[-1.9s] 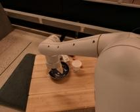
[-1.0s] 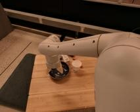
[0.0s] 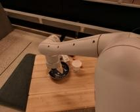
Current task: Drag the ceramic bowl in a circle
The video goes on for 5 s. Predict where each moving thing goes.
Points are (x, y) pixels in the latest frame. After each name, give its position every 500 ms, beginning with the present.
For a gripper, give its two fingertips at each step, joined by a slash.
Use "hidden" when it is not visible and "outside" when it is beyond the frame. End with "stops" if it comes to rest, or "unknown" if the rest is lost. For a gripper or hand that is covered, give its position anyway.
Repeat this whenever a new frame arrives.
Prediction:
dark ceramic bowl: (59, 70) (59, 70) (59, 70) (59, 70) (59, 70) (59, 70) (59, 70) (58, 70) (56, 71) (58, 73) (60, 75)
robot's right gripper: (50, 74)/(64, 72) (51, 73)/(64, 71) (52, 66)/(64, 62) (53, 67)/(65, 63) (57, 72)/(68, 67) (60, 74)/(72, 72) (62, 74)/(73, 72) (60, 75)/(71, 73) (63, 74)/(67, 74) (63, 75)/(67, 74) (69, 76)/(73, 74)

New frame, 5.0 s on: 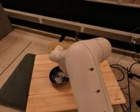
dark ceramic bowl: (60, 75) (57, 71) (53, 70) (51, 73) (54, 75) (58, 72) (55, 69) (53, 71) (56, 73) (59, 72) (59, 72)
robot's right gripper: (69, 76)/(73, 74) (70, 72)/(73, 71) (63, 69)/(66, 67) (59, 73)/(62, 71) (64, 76)/(68, 74) (68, 70)/(71, 69) (66, 65)/(69, 63) (60, 68)/(63, 66) (67, 71)/(70, 68) (69, 70)/(72, 68) (67, 70)/(73, 67)

